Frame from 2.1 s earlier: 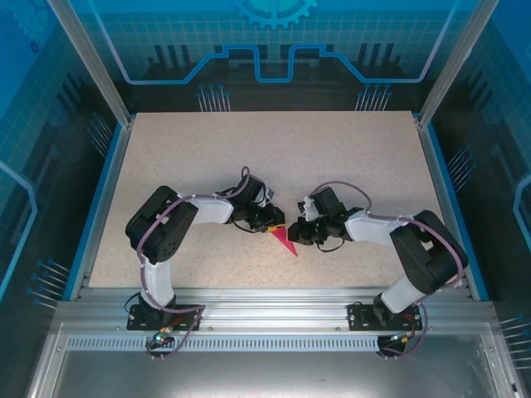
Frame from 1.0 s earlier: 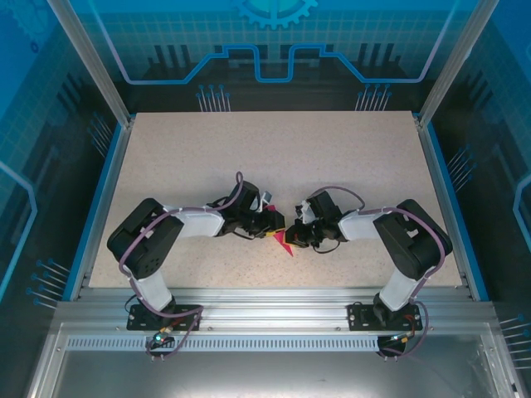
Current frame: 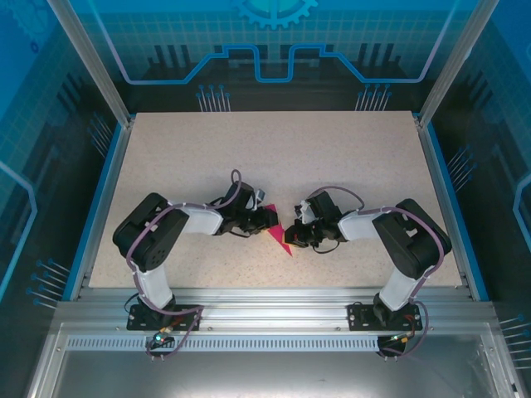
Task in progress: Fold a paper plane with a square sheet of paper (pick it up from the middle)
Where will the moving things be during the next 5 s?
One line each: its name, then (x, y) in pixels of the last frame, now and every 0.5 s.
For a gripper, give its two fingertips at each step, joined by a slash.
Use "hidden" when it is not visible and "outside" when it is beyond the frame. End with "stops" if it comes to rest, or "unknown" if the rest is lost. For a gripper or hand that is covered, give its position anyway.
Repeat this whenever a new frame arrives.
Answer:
robot's left gripper: (272, 225)/(278, 222) (267, 218)/(273, 215) (253, 203)/(260, 199) (245, 197)/(254, 191) (255, 226)/(267, 220) (257, 232)/(270, 225) (262, 231)/(278, 223) (265, 231)/(276, 226) (262, 233)/(263, 233) stops
robot's right gripper: (284, 242)/(284, 242) (285, 242)/(285, 242) (285, 242)/(285, 242) (285, 242)/(285, 242) (285, 242)/(285, 242) (286, 243)/(289, 243) (294, 236)/(300, 238) (294, 237)/(301, 239) (286, 235)/(296, 236) (278, 235)/(289, 234) (273, 241)/(284, 239)

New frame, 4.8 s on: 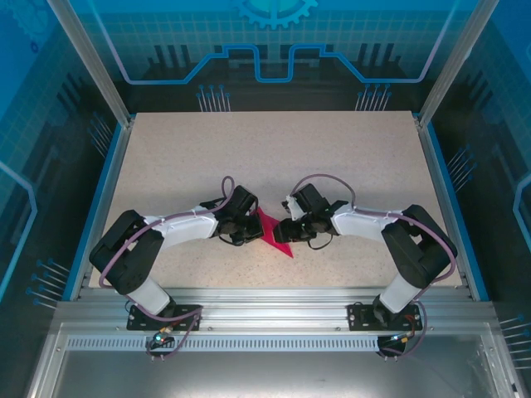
pink paper plane: (273, 231) (272, 231) (272, 231) (276, 224) (283, 211) (290, 199) stops
robot's left gripper: (260, 236)/(260, 236) (260, 236)/(260, 236) (260, 236)/(260, 236) (256, 237)/(261, 235) (231, 231)/(245, 224) (221, 235)/(236, 227) (220, 235)/(235, 227) (219, 234)/(235, 226) (205, 225)/(228, 216) (167, 211)/(197, 202) (154, 202)/(185, 194)
robot's right gripper: (275, 238)/(286, 237) (271, 240)/(279, 238) (272, 242)/(278, 239) (276, 241)/(277, 240) (297, 210)/(298, 210) (291, 209)/(294, 208) (289, 209)/(294, 209) (284, 188)/(299, 187) (334, 180)/(369, 179) (360, 208)/(390, 209) (343, 191)/(371, 187)

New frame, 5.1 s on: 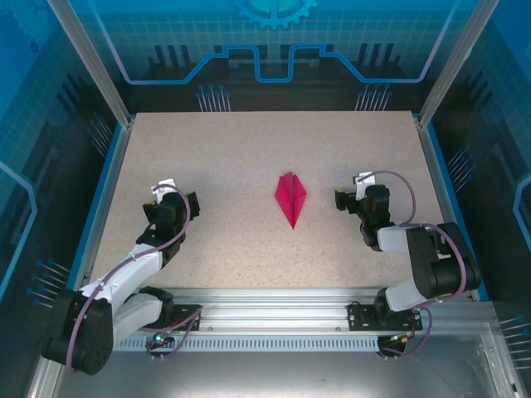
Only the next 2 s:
robot's left gripper: (156, 202)/(186, 195) (163, 194)/(192, 190) (168, 186)/(196, 183) (174, 188)/(201, 187) (175, 188)/(202, 188)

